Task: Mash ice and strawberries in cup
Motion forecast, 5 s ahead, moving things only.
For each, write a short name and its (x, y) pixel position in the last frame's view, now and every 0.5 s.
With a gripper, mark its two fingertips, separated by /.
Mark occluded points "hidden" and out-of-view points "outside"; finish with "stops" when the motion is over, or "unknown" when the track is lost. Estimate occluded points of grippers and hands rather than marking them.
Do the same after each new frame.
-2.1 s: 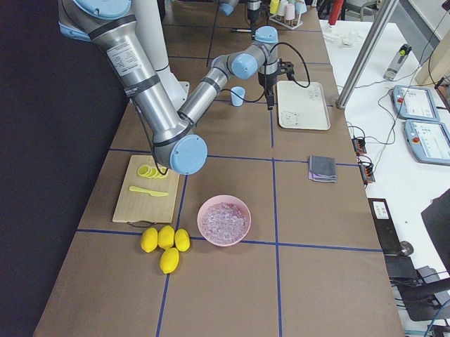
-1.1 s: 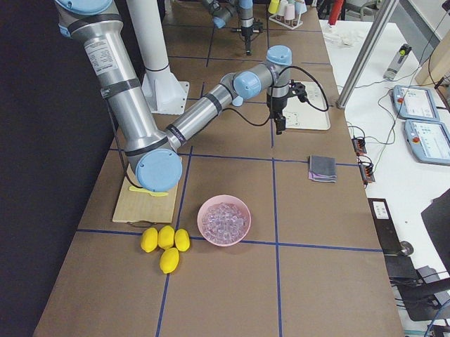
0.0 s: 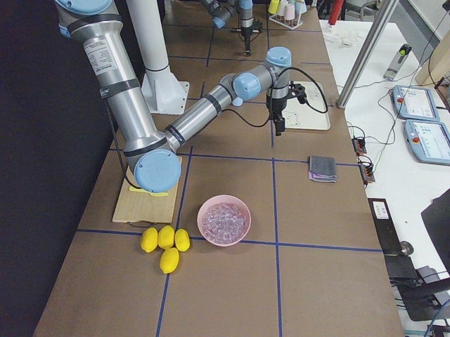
robot's left gripper: (246, 49)/(246, 54) (247, 49)/(247, 54) (248, 49)/(248, 54) (248, 49)/(248, 54) (248, 50)/(248, 54) (249, 50)/(249, 52) (252, 44)/(253, 47) (258, 45)/(259, 48) (249, 61)/(249, 64) (241, 73)/(241, 76) (240, 82)/(240, 85)
robot's right gripper: (272, 120)/(278, 135) (272, 121)/(278, 136) (272, 121)/(277, 136) (272, 121)/(277, 136) (272, 121)/(277, 136) (272, 122)/(277, 137) (270, 124)/(276, 139) (269, 135)/(275, 150) (269, 144)/(276, 162) (268, 146)/(274, 164) (266, 151)/(273, 169)

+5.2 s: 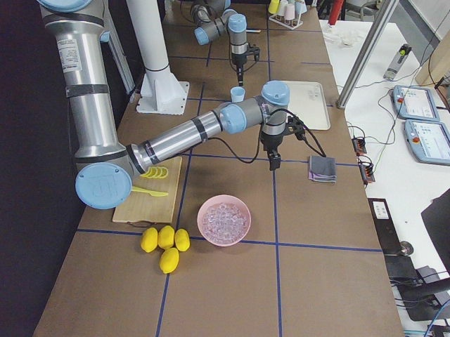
robot's left gripper: (239, 82)/(239, 86) (237, 84)/(237, 87) (234, 84)/(234, 89) (239, 79)/(239, 85) (251, 59)/(251, 69) (263, 37)/(261, 46) (268, 15)/(266, 23) (269, 11)/(266, 18) (265, 15)/(263, 21) (260, 17)/(260, 23) (256, 22)/(257, 29)
robot's right gripper: (266, 151)/(272, 169) (266, 152)/(272, 170) (266, 152)/(272, 170) (265, 162)/(270, 181) (261, 195)/(267, 218) (259, 204)/(265, 228) (258, 212)/(261, 237) (252, 207)/(254, 232) stops

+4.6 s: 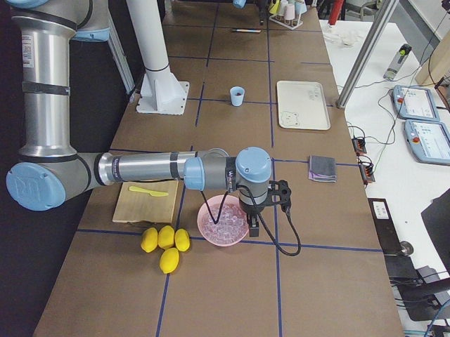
metal muddler with black tip: (246, 30) (246, 30) (246, 30) (246, 30) (246, 30) (246, 30) (246, 30) (246, 30) (246, 30) (247, 30) (254, 26)
robot's left gripper: (259, 18)/(259, 24) (255, 23)/(255, 30) (252, 24)/(252, 31) (252, 27)/(252, 32) (252, 28)/(251, 32) (251, 28)/(251, 32) (251, 28)/(251, 32) (251, 28)/(251, 32) (251, 29)/(251, 32) (251, 30)/(251, 31) (258, 27)/(257, 29)

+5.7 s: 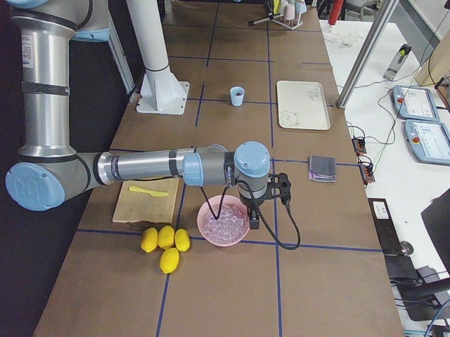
metal muddler with black tip: (264, 20) (261, 27) (257, 34) (255, 42) (255, 51) (251, 59) (247, 67) (245, 71) (244, 74) (245, 76) (245, 78)
robot's left gripper: (271, 18)/(270, 19) (275, 12)/(273, 13) (271, 19)/(269, 19) (260, 38)/(257, 39) (261, 43)/(257, 44) (256, 55)/(252, 56) (252, 60)/(249, 61) (250, 64)/(246, 65) (249, 67)/(246, 67) (250, 69)/(246, 70) (249, 72)/(246, 73)

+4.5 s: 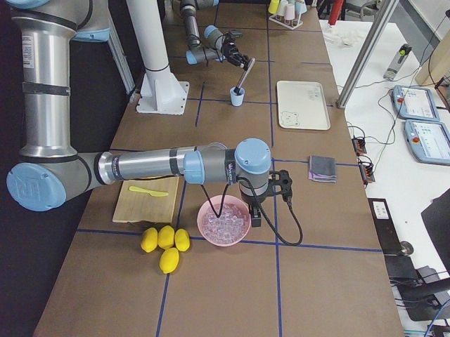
metal muddler with black tip: (245, 76) (245, 78) (244, 74) (242, 70) (249, 61) (260, 49) (269, 38) (263, 32) (257, 26) (251, 23) (243, 22)
robot's left gripper: (250, 69)/(246, 70) (249, 71)/(246, 72) (249, 73)/(246, 74) (248, 68)/(245, 68) (248, 48)/(244, 48) (263, 40)/(260, 40) (278, 33)/(276, 35) (271, 30)/(270, 31) (263, 25)/(262, 26) (256, 22)/(256, 24) (248, 22)/(248, 25)
robot's right gripper: (253, 197)/(256, 222) (253, 197)/(256, 222) (253, 197)/(256, 222) (253, 197)/(256, 222) (253, 196)/(256, 221) (254, 195)/(257, 220) (255, 194)/(258, 219) (255, 192)/(259, 217) (256, 192)/(259, 217) (256, 191)/(260, 216) (257, 188)/(261, 213)

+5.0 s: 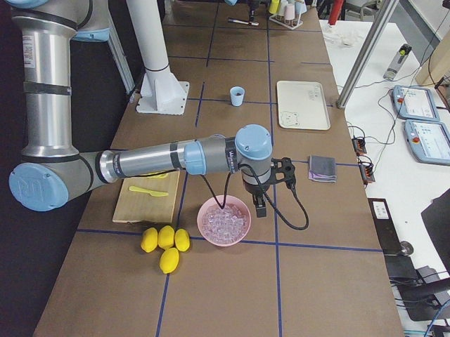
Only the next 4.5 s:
robot's left gripper: (248, 22)/(248, 25) (249, 23)/(249, 26) (252, 26)/(252, 29) (252, 26)/(252, 28) (252, 25)/(251, 28) (251, 25)/(251, 28) (252, 24)/(251, 28) (254, 19)/(253, 27) (260, 8)/(258, 14) (260, 3)/(259, 8)

